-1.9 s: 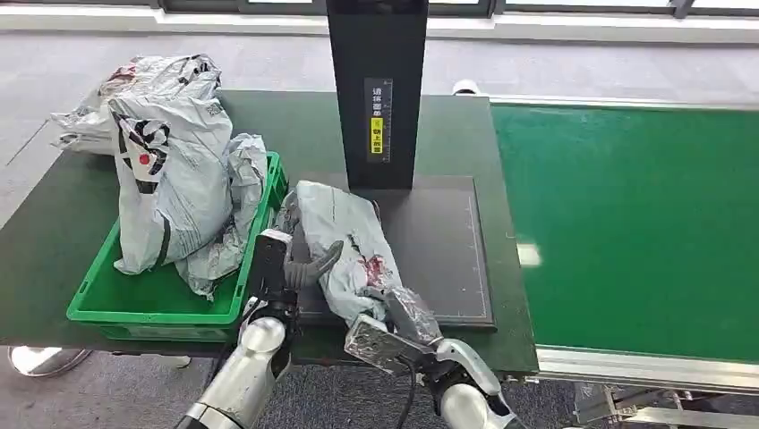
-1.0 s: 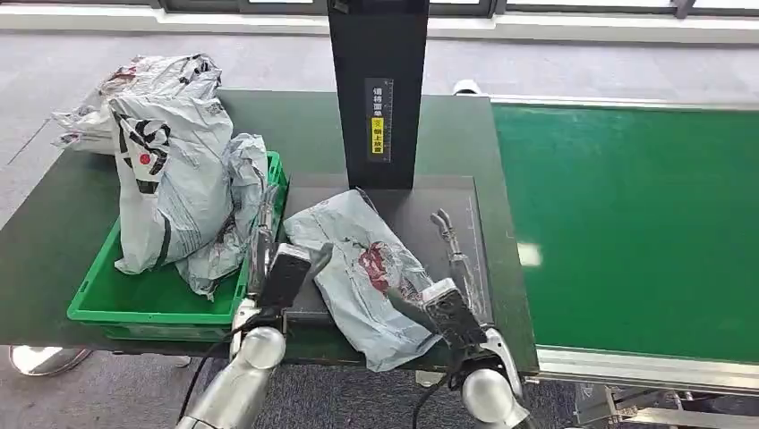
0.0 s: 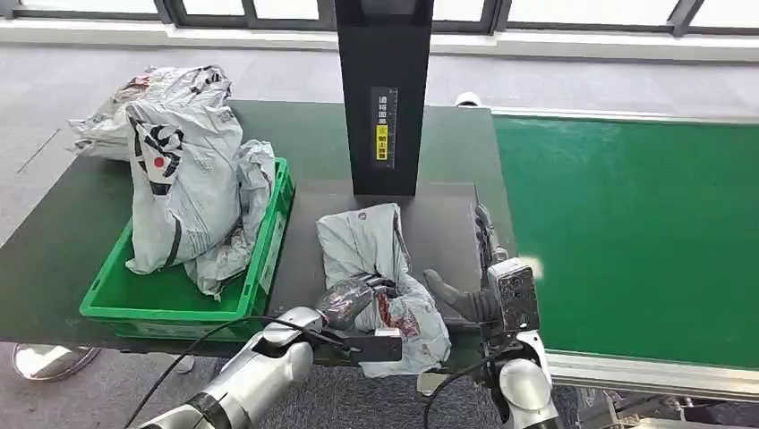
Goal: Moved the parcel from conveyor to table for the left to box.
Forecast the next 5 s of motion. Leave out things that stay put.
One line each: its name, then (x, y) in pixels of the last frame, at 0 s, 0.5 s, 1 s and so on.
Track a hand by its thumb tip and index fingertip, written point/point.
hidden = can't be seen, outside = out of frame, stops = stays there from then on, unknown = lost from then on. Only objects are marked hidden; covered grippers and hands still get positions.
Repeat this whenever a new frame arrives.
grey plastic parcel with red print: (379, 289) (383, 289) (370, 261) (267, 218) (163, 175) (146, 192) (156, 200) (136, 205) (114, 206) stops
left robot hand: (387, 293)/(395, 283) (389, 295)/(396, 284) (362, 262)/(347, 248) (294, 223)/(274, 202) (227, 183)/(201, 157) (202, 198)/(179, 171) (197, 188)/(177, 161) (187, 158)/(118, 135) (163, 143)/(88, 126) (225, 151)/(134, 110) (233, 156)/(139, 108)
right robot hand: (427, 273)/(479, 205) (427, 267)/(482, 201) (441, 275)/(502, 216) (452, 274)/(514, 217) (463, 273)/(526, 219) (467, 270)/(532, 216) (472, 273)/(536, 219) (476, 271)/(540, 219) (484, 267)/(551, 216) (496, 256)/(570, 209) (500, 250)/(566, 204)

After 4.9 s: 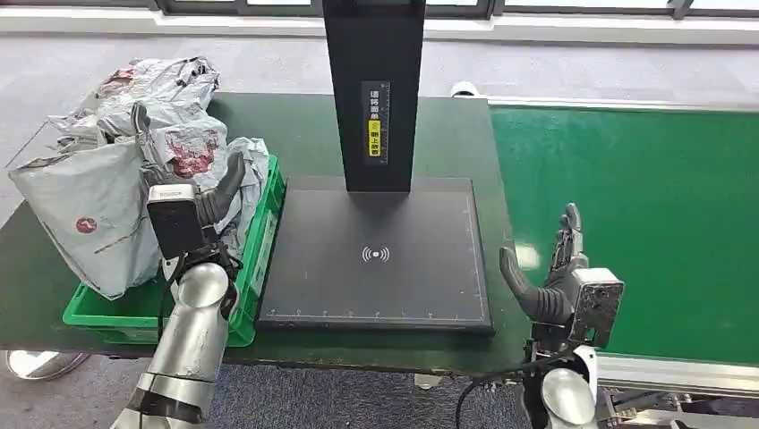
grey plastic parcel with red print: (113, 201) (117, 201) (121, 201) (116, 196) (109, 190) (90, 178) (89, 184) stops
left robot hand: (238, 153)/(139, 104) (212, 171)/(138, 125) (186, 188)/(138, 145) (160, 194)/(116, 151) (134, 196)/(90, 154) outside outside outside (193, 131)/(133, 64) (306, 190)/(248, 135) (343, 184)/(280, 121)
right robot hand: (504, 249)/(572, 204) (484, 254)/(545, 203) (463, 260)/(518, 203) (461, 263)/(512, 205) (464, 267)/(512, 207) (480, 287)/(528, 231) (484, 283)/(532, 228) (490, 274)/(542, 222) (496, 251)/(559, 201) (457, 235)/(523, 179) (449, 220)/(521, 167)

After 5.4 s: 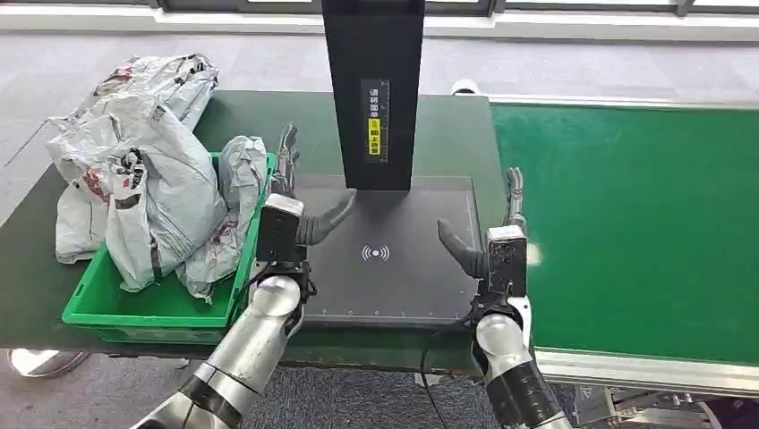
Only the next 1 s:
left robot hand: (355, 191)/(292, 123) (383, 226)/(332, 156) (406, 254)/(364, 181)
right robot hand: (441, 220)/(514, 168) (445, 237)/(517, 187) (448, 250)/(521, 201)

